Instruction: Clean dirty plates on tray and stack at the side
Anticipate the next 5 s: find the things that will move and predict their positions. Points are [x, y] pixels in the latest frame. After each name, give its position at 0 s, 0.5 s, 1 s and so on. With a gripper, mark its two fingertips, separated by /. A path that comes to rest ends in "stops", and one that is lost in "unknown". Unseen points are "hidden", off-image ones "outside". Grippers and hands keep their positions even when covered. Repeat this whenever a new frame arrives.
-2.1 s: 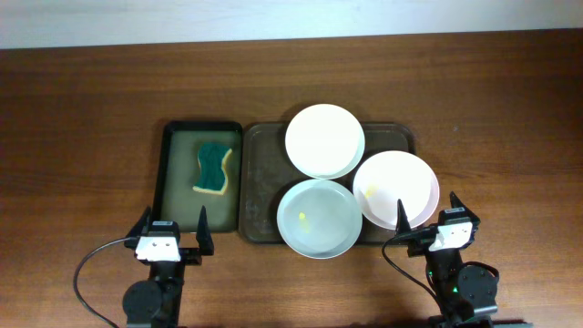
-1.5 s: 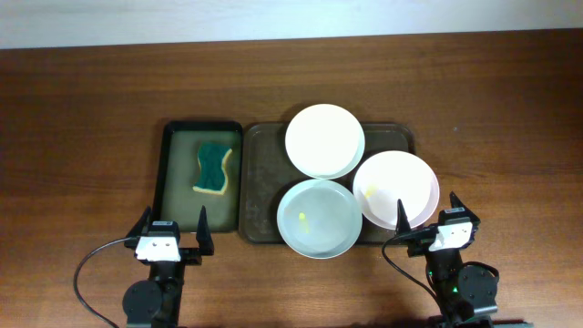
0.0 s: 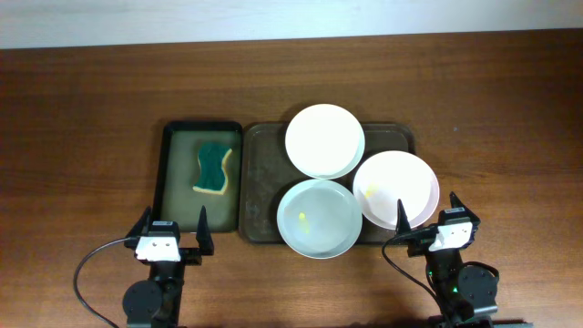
robot's left gripper: [152, 207]/[201, 207] [152, 207]/[201, 207] [152, 207]/[202, 207] [152, 207]/[202, 207] [153, 208]/[202, 207] [140, 204]/[195, 206] [174, 161]/[221, 164] [198, 175]/[227, 174] [192, 172]/[234, 171] [202, 171]/[228, 170] [202, 171]/[229, 170]
robot's right gripper: [401, 201]/[449, 194] [401, 201]/[449, 194] [401, 200]/[448, 195] [398, 201]/[440, 197] [414, 209]/[462, 204] [390, 159]/[435, 155] [376, 195]/[400, 199] [379, 224]/[399, 230] [361, 206]/[394, 214] [363, 215]/[376, 218] [367, 215]/[377, 217]

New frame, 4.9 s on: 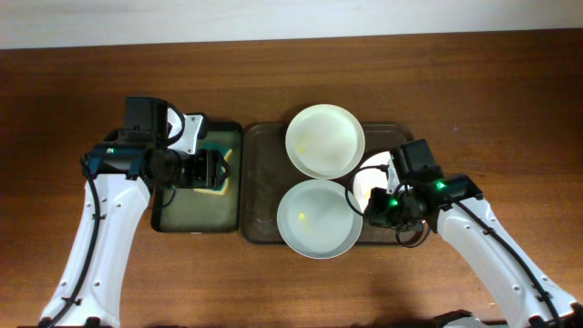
green and yellow sponge: [212, 169] [212, 169] [212, 169] [212, 169] [212, 169] [212, 169] [212, 169] [212, 169] [212, 169] [212, 169] [204, 160]
robot's left gripper: [202, 171]/[229, 170] [202, 171]/[228, 170] [199, 171]/[226, 171] [198, 171]/[225, 170] [198, 173]/[225, 172] [198, 173]/[225, 172] [198, 173]/[225, 172] [191, 177]/[217, 174] [191, 167]/[222, 164] [198, 172]/[226, 169] [212, 172]/[212, 172]
robot's right gripper: [366, 214]/[378, 217] [368, 212]/[377, 214] [358, 227]/[370, 229] [357, 222]/[365, 223] [358, 223]/[365, 224] [356, 224]/[360, 224] [355, 222]/[358, 223] [356, 223]/[356, 223] [353, 219]/[354, 219] stops

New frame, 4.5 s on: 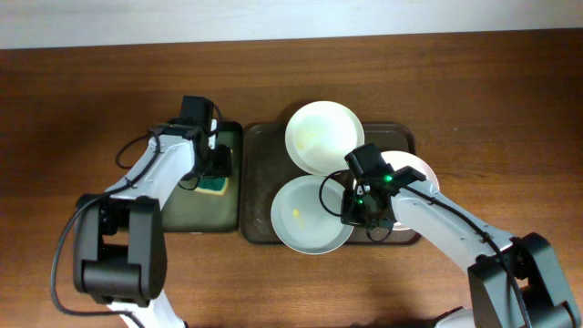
light blue plate: [312, 214] [312, 214] [312, 214] [312, 214] [312, 214] [312, 213] [308, 206] [303, 204] [299, 203] stops
green and yellow sponge: [212, 169] [204, 160] [195, 152] [189, 147] hidden hidden hidden hidden [207, 158] [221, 158] [246, 167]
robot's left gripper: [198, 172]/[226, 169] [212, 172]/[212, 172] [185, 139]/[185, 139] [177, 146]/[177, 146] [184, 145]/[184, 145] [176, 144]/[176, 144] [186, 147]/[186, 147] [191, 152]/[191, 152] [201, 156]/[201, 156] [207, 151]/[207, 151] [251, 169]/[251, 169]
robot's right gripper: [353, 218]/[353, 218] [353, 218]/[353, 218] [353, 218]/[353, 218] [353, 218]/[353, 218] [353, 218]/[353, 218] [352, 216]/[352, 216] [348, 207]/[348, 207] [339, 206]/[339, 206] [339, 207]/[339, 207] [338, 207]/[339, 207] [334, 209]/[334, 209]

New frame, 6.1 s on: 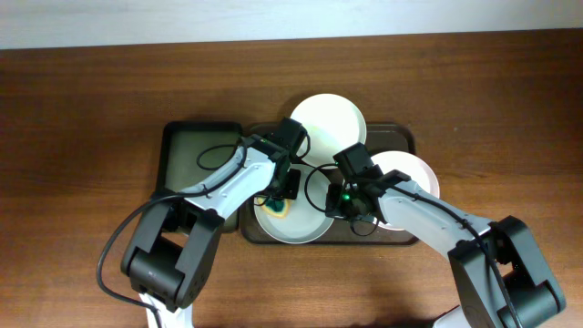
green and yellow sponge: [278, 195] [281, 199] [283, 205] [284, 213] [287, 217] [285, 196] [225, 174] [205, 176] [198, 184] stops
robot's left gripper: [279, 193]/[279, 193] [281, 199]/[281, 199] [284, 212]/[284, 212] [286, 216]/[286, 216] [291, 220]/[291, 220] [294, 203]/[294, 203] [220, 170]/[220, 170] [188, 174]/[188, 174] [181, 185]/[204, 179] [156, 153]/[202, 140] [139, 145]/[187, 127]
robot's right gripper: [334, 209]/[334, 209] [334, 209]/[334, 210] [335, 211]/[335, 211] [335, 211]/[336, 211] [335, 210]/[335, 210] [328, 210]/[328, 210] [321, 210]/[332, 212] [322, 211]/[334, 213] [323, 212]/[334, 214] [322, 211]/[335, 213] [329, 204]/[336, 205]

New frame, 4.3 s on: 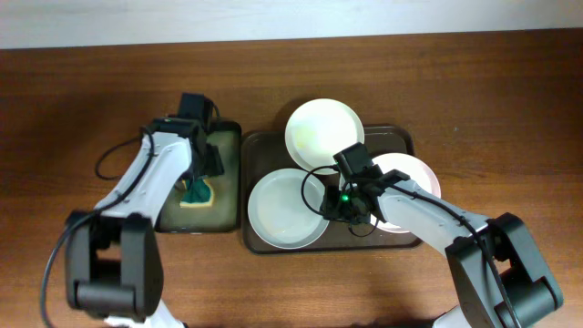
light blue plate: [289, 209] [289, 209] [294, 209] [289, 192] [265, 170] [236, 157] [220, 149] [214, 149] [209, 128] [211, 128] [240, 132]
robot's left gripper: [169, 178]/[208, 168] [139, 145]/[187, 127] stops
robot's right gripper: [322, 211]/[335, 213] [326, 208]/[338, 210] [332, 206]/[332, 206] [333, 194]/[333, 194] [307, 169]/[307, 169] [272, 157]/[273, 157] [263, 144]/[263, 143] [253, 138]/[253, 138] [244, 114]/[244, 114] [244, 112]/[244, 112] [278, 113]/[278, 112]

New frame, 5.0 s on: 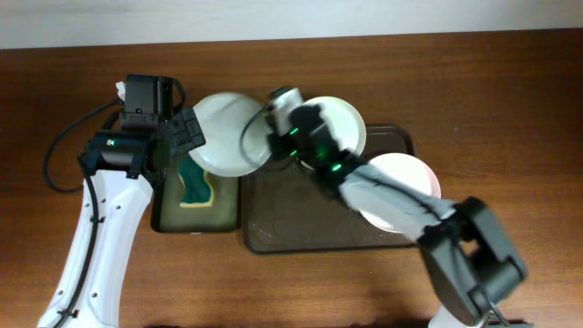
light blue plate: [229, 134] [406, 105] [498, 133] [472, 159] stops
cream white plate: [326, 134] [326, 134] [326, 134] [326, 134] [326, 134] [326, 134] [326, 134] [326, 134] [325, 135] [324, 137] [314, 154]
robot's right gripper: [272, 116]/[272, 116] [443, 124]/[443, 124] [527, 164]/[527, 165] [502, 177]/[507, 185] [426, 135]/[442, 141] [359, 135]/[374, 134] [360, 137]/[369, 136] [361, 135]/[366, 135] [361, 135]/[365, 135] [360, 136]/[360, 136] [348, 159]/[349, 159]

